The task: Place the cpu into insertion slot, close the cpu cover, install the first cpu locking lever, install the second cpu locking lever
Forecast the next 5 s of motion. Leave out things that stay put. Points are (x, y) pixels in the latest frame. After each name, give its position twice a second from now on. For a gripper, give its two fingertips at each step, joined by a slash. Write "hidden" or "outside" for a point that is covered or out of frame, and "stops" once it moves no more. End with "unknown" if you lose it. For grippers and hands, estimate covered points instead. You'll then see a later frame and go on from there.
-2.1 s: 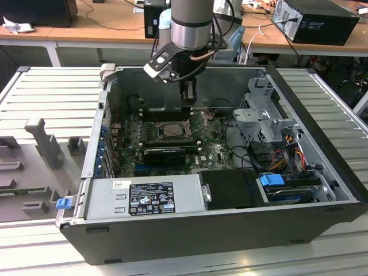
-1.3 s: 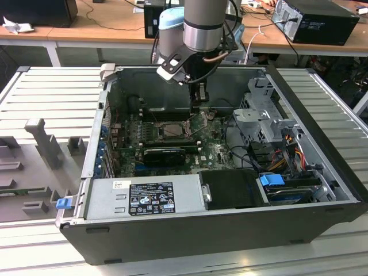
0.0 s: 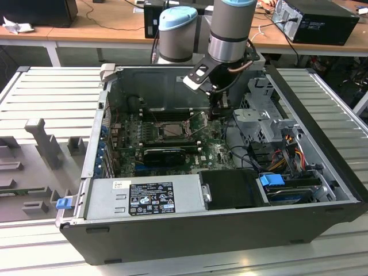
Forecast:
metal CPU socket cover: (197, 123) (196, 122) (194, 122) (190, 123) (186, 123) (182, 123) (178, 126) (174, 129) stops
gripper: (213, 119)/(213, 119) (211, 120)/(211, 120) (208, 120)/(208, 120) (202, 121)/(202, 120) (199, 121)/(199, 121) (195, 121)/(195, 121) (187, 121)/(187, 121) (185, 124)/(185, 124) (179, 126)/(179, 126) (174, 126)/(174, 126) (173, 126)/(173, 126)

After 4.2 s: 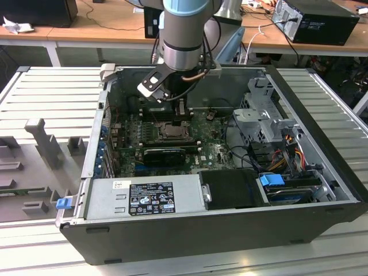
gripper: (176, 126)/(176, 126) (173, 126)/(173, 126) (172, 126)/(172, 126) (172, 126)/(172, 126) (172, 122)/(172, 122) (173, 117)/(173, 116) stops

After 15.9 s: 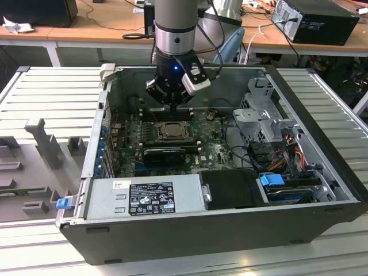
gripper: (173, 116)/(173, 116) (171, 116)/(171, 116) (168, 116)/(168, 116) (164, 116)/(163, 116) (150, 116)/(150, 116) (144, 115)/(144, 115) (142, 112)/(142, 112) (142, 110)/(142, 110) (144, 110)/(144, 110) (147, 110)/(147, 110) (150, 110)/(150, 110)

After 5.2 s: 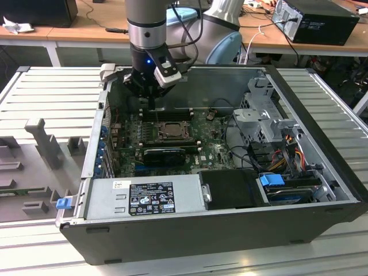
metal CPU locking lever: (157, 115) (160, 115) (163, 116) (166, 116) (170, 117) stops
gripper: (151, 110)/(151, 110) (154, 110)/(154, 110) (157, 110)/(156, 110) (158, 110)/(158, 110) (160, 110)/(160, 110) (162, 110)/(162, 110) (165, 109)/(165, 109) (167, 109)/(166, 109) (168, 109)/(168, 109) stops

